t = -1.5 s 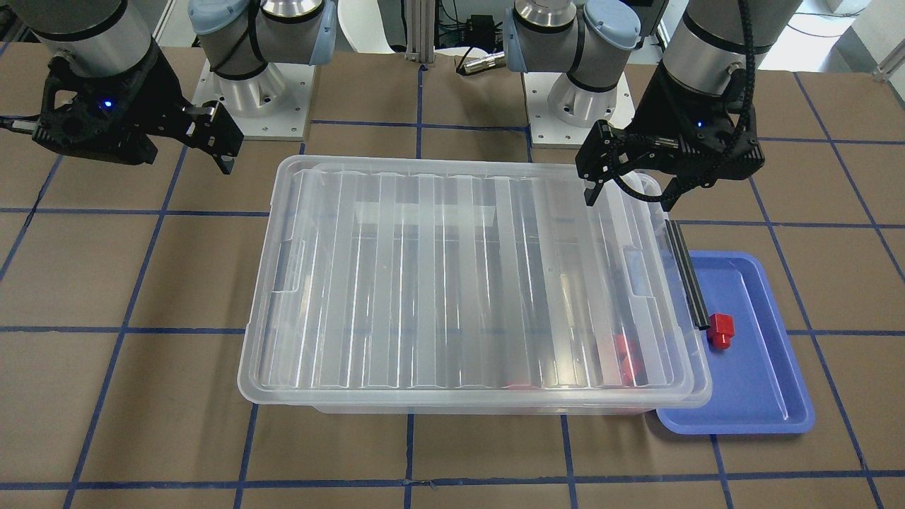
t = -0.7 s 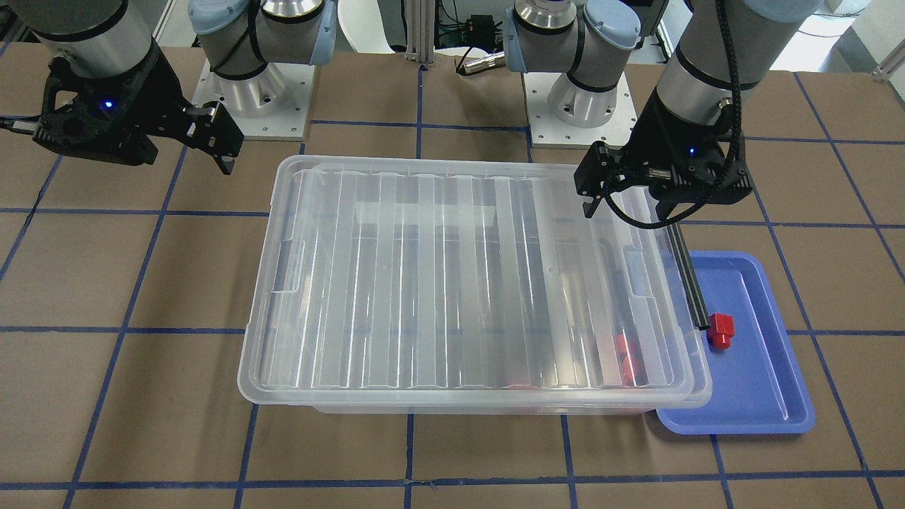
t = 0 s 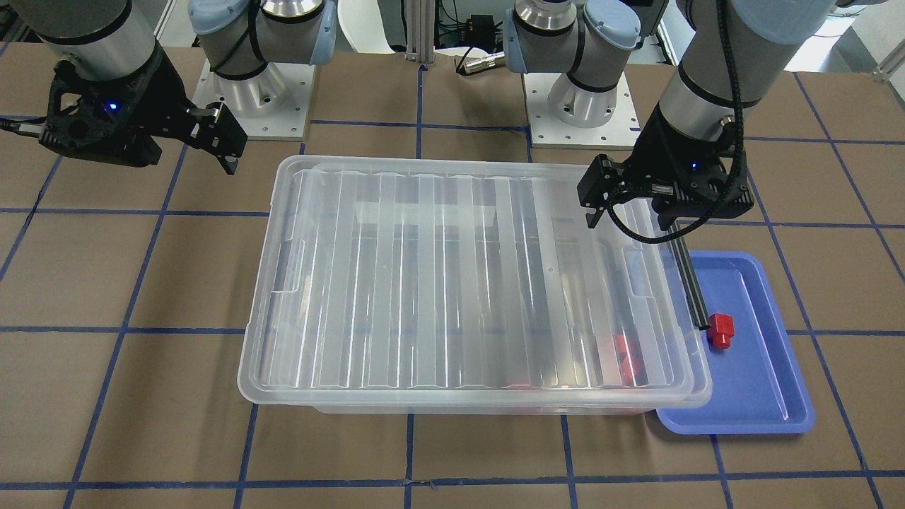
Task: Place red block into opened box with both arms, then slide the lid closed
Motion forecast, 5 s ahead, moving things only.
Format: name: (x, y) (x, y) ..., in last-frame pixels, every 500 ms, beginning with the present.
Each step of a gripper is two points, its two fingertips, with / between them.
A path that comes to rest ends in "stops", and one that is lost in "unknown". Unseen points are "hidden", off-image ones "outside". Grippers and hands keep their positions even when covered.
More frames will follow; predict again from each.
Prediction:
clear plastic lid: (465, 277) (465, 277) (465, 277) (465, 277) (465, 277) (465, 277) (465, 277) (465, 277) (447, 277) (422, 277) (398, 277)
robot's left gripper: (657, 226)/(592, 223) (663, 229)/(597, 227) (666, 230)/(599, 228) (667, 234)/(600, 232) (666, 233)/(599, 231) (665, 234)/(598, 233) (673, 230)/(605, 230) (679, 226)/(611, 227) stops
robot's right gripper: (231, 169)/(161, 159) (237, 172)/(168, 163) (242, 200)/(173, 191) (260, 233)/(194, 226) (265, 270)/(201, 263) (269, 280)/(206, 274) (272, 287)/(211, 280) (272, 291)/(212, 284) (263, 292)/(201, 288) (242, 297)/(179, 295) (206, 299)/(141, 298)

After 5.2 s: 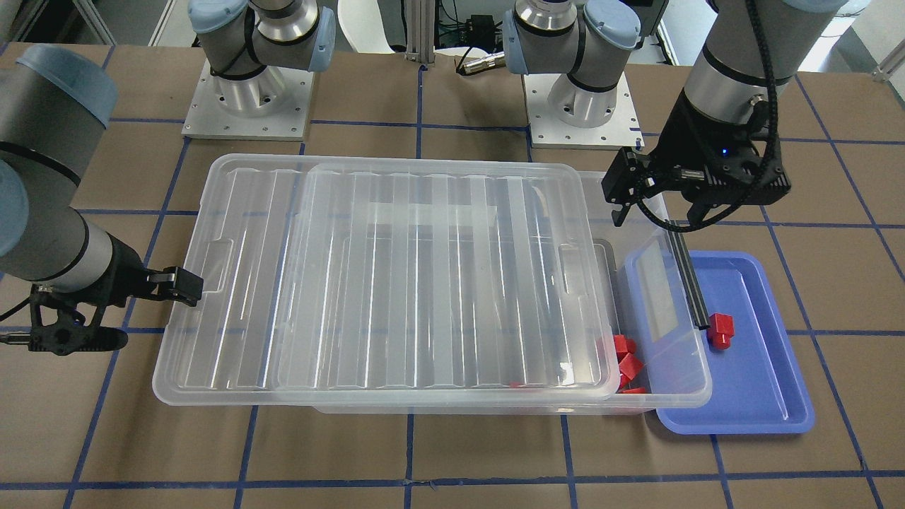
clear plastic lid: (390, 277) (356, 276) (337, 275) (327, 274) stops
red block: (721, 331) (721, 331) (721, 331) (721, 331) (721, 331) (723, 332) (725, 333) (733, 315) (741, 295) (719, 284) (645, 292)
robot's left gripper: (689, 223)/(620, 222) (764, 239)/(703, 238) (808, 269)/(753, 262) (796, 307)/(748, 300) (763, 324)/(719, 317) (744, 328)/(704, 322) (726, 330)/(706, 327) (761, 323)/(744, 320) (798, 287)/(776, 283) (705, 274)/(681, 272) (647, 288)/(625, 286)
robot's right gripper: (193, 299)/(128, 298) (155, 297)/(88, 298) (135, 295)/(67, 298) (129, 295)/(61, 297) (126, 293)/(57, 296) (113, 275)/(39, 277) (102, 212)/(20, 210) (118, 179)/(37, 177) (147, 157)/(68, 152) (178, 146)/(100, 143) (198, 143)/(123, 137)

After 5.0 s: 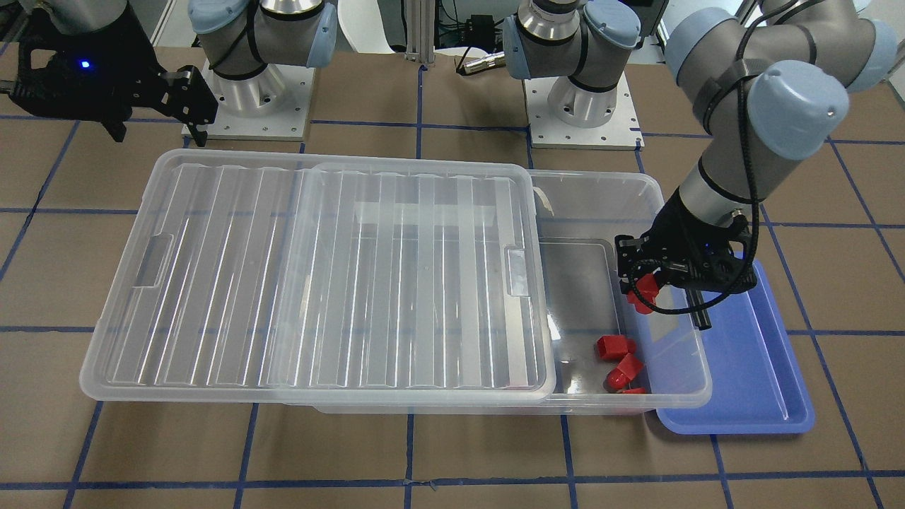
red block: (643, 293) (621, 293) (604, 293) (596, 294) (588, 301) (581, 307) stops
robot's left gripper: (646, 289)/(624, 287) (619, 296)/(599, 294) (606, 291)/(587, 289) (600, 291)/(581, 288) (605, 292)/(577, 288) (634, 288)/(592, 284) (674, 228)/(616, 222) (694, 160)/(618, 155) (690, 186)/(617, 179) (687, 204)/(615, 197) (689, 205)/(617, 198)
robot's right gripper: (199, 142)/(124, 137) (230, 137)/(158, 133) (236, 129)/(166, 126) (232, 130)/(162, 125) (234, 128)/(164, 124) (209, 135)/(138, 127) (186, 145)/(114, 134) (119, 184)/(46, 174) (75, 228)/(0, 226) (83, 248)/(12, 251) (106, 250)/(39, 254)

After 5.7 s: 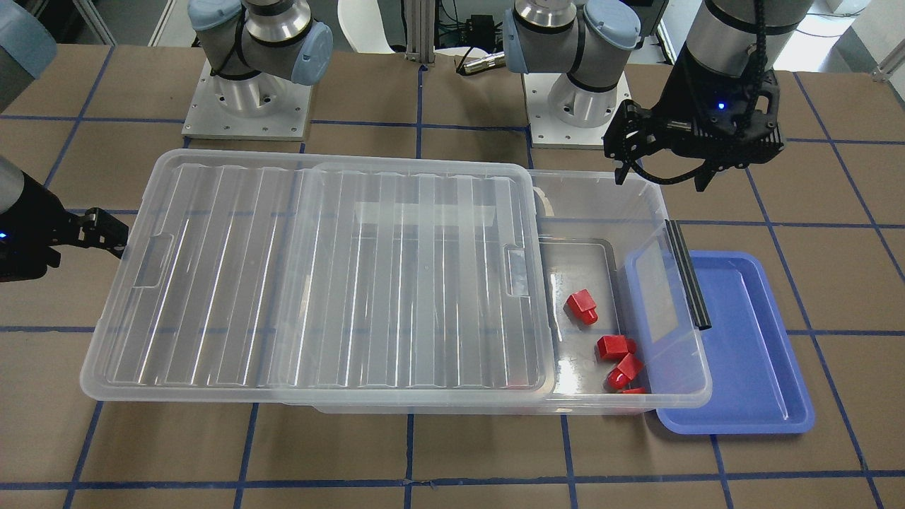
clear plastic lid: (324, 274) (359, 275) (394, 276) (426, 277) (450, 277) (462, 277) stops
robot's right gripper: (123, 254)/(59, 260) (140, 257)/(78, 262) (181, 261)/(119, 263) (221, 263)/(161, 260) (246, 268)/(186, 261) (254, 268)/(194, 261) (249, 269)/(188, 262) (230, 232)/(162, 225) (242, 166)/(174, 160) (251, 157)/(184, 151) (245, 158)/(177, 151)

